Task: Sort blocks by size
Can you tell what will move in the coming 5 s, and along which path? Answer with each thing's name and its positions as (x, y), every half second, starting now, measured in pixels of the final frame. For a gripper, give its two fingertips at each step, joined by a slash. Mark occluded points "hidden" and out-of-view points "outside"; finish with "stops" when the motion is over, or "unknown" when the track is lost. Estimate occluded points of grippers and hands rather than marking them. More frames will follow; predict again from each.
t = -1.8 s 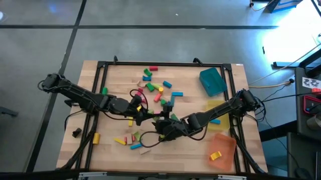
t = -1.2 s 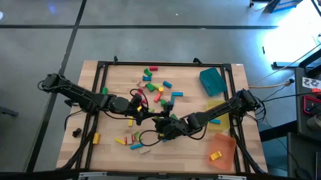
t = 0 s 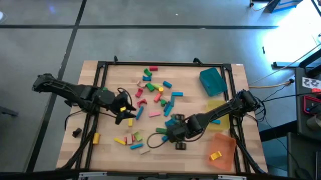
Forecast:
long yellow block: (120, 141) (120, 141) (120, 141) (120, 141) (120, 141) (120, 141) (120, 141) hidden hidden (156, 134) (156, 133)
robot's left gripper: (136, 110)/(136, 116) (130, 114)/(130, 120) (130, 116)/(130, 123) (123, 130)/(122, 136) (117, 136)/(116, 143) (118, 135)/(116, 142) (117, 136)/(116, 140) (120, 142)/(119, 144) (149, 138)/(149, 140) (154, 131)/(153, 133) (156, 131)/(155, 133)
robot's right gripper: (176, 137)/(176, 133) (213, 151)/(213, 146) (225, 158)/(226, 153) (226, 158)/(228, 153) (225, 159)/(228, 151) (220, 156)/(224, 148) (215, 155)/(219, 147) (196, 147)/(200, 139) (180, 137)/(183, 129) (162, 138)/(163, 129) (158, 139)/(158, 131)

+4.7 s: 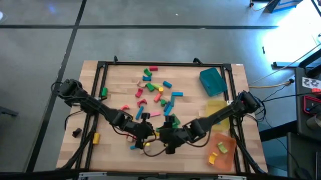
long yellow block: (156, 134) (156, 133) hidden hidden hidden hidden hidden hidden hidden hidden (216, 119)
long pink block: (154, 114) (154, 114) (154, 114) (154, 114) (154, 114) (154, 114) (154, 114) hidden hidden hidden (168, 123)
robot's left gripper: (155, 131)/(154, 133) (156, 131)/(156, 134) (156, 130)/(155, 133) (154, 122)/(154, 128) (155, 116)/(155, 123) (155, 116)/(155, 123) (156, 113)/(156, 119) (155, 108)/(156, 114) (154, 110)/(155, 115) (154, 112)/(155, 115) (162, 119)/(162, 122)
robot's right gripper: (158, 139)/(159, 130) (158, 137)/(158, 132) (161, 134)/(161, 131) (187, 119)/(188, 117) (201, 117)/(201, 115) (210, 113)/(211, 111) (219, 115)/(220, 112) (217, 117)/(219, 112) (217, 117)/(219, 112) (208, 117)/(211, 112) (187, 126)/(187, 119)

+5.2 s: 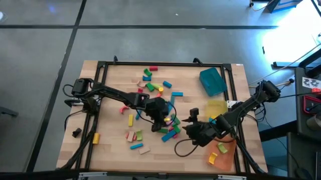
long pink block: (168, 123) (172, 125) (175, 127) (188, 119) (206, 111) hidden hidden hidden hidden (217, 111) (217, 111)
green cylinder block: hidden hidden hidden hidden (104, 91) (104, 91) (104, 91) (104, 92) (105, 92) (105, 93) (125, 89)
robot's left gripper: (167, 122)/(167, 125) (175, 124)/(174, 127) (175, 124)/(174, 127) (159, 116)/(159, 120) (128, 95)/(129, 100) (117, 82)/(121, 85) (111, 83)/(115, 85) (105, 90)/(109, 93) (103, 89)/(107, 91) (105, 92)/(109, 93) (126, 87)/(129, 88)
robot's right gripper: (182, 127)/(182, 121) (178, 128)/(177, 122) (177, 126)/(177, 124) (188, 120)/(188, 118) (212, 115)/(212, 112) (221, 115)/(221, 113) (218, 118)/(219, 113) (216, 119)/(217, 115) (216, 120)/(217, 115) (214, 117)/(215, 113) (201, 112)/(202, 108)

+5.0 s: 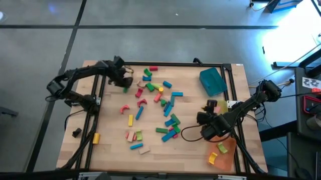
green cylinder block: (125, 89) (154, 80) (160, 87) (161, 91) (162, 96) (163, 97) (164, 98) (164, 97) (164, 97) (165, 96) hidden
robot's left gripper: (126, 87)/(129, 88) (156, 77)/(157, 79) (162, 86)/(162, 90) (164, 92)/(164, 96) (165, 95)/(164, 99) (166, 95)/(165, 99) (166, 96)/(166, 100) (166, 95)/(166, 100) (166, 96)/(166, 101) (165, 92)/(165, 100) (158, 95)/(158, 102)
robot's right gripper: (201, 112)/(202, 108) (190, 102)/(192, 98) (169, 100)/(171, 96) (165, 102)/(165, 98) (163, 102)/(163, 97) (163, 101)/(163, 96) (162, 102)/(163, 96) (160, 102)/(161, 94) (161, 102)/(161, 98) (165, 94)/(166, 89) (192, 76)/(195, 72)

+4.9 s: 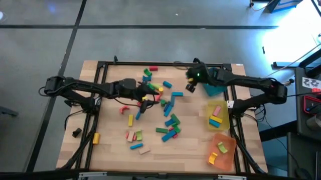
red arch block: (124, 109) (124, 109) (124, 109) (124, 109) (124, 109) (125, 108) hidden (153, 93) (158, 93) hidden hidden
robot's left gripper: (159, 94)/(159, 102) (152, 100)/(153, 106) (143, 104)/(145, 109) (129, 104)/(133, 109) (120, 105)/(124, 110) (120, 107)/(123, 111) (134, 106)/(135, 107) (153, 92)/(154, 93) (158, 93)/(159, 94) (167, 93)/(167, 94) (170, 93)/(170, 94)
robot's right gripper: (187, 78)/(190, 74) (205, 71)/(208, 68) (207, 73)/(211, 69) (206, 73)/(211, 69) (205, 74)/(209, 70) (200, 76)/(204, 72) (184, 80)/(185, 76) (175, 88)/(178, 87) (170, 85)/(173, 84) (168, 92)/(171, 89) (169, 93)/(173, 90)

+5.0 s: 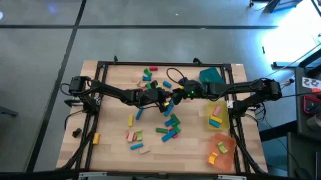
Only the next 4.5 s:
red arch block: hidden hidden hidden hidden (175, 99) (191, 118) (203, 133) hidden hidden (219, 149)
robot's left gripper: (170, 93)/(170, 94) (170, 92)/(171, 94) (171, 92)/(171, 94) (172, 97)/(172, 101) (168, 101)/(169, 107) (164, 107)/(164, 113) (164, 107)/(165, 113) (164, 110)/(165, 116) (164, 124)/(164, 131) (165, 134)/(165, 141)
robot's right gripper: (169, 93)/(173, 90) (169, 94)/(173, 91) (169, 93)/(172, 92) (170, 96)/(173, 94) (175, 98)/(178, 96) (188, 113)/(190, 110) (208, 137)/(209, 133) (225, 150)/(226, 145) stops

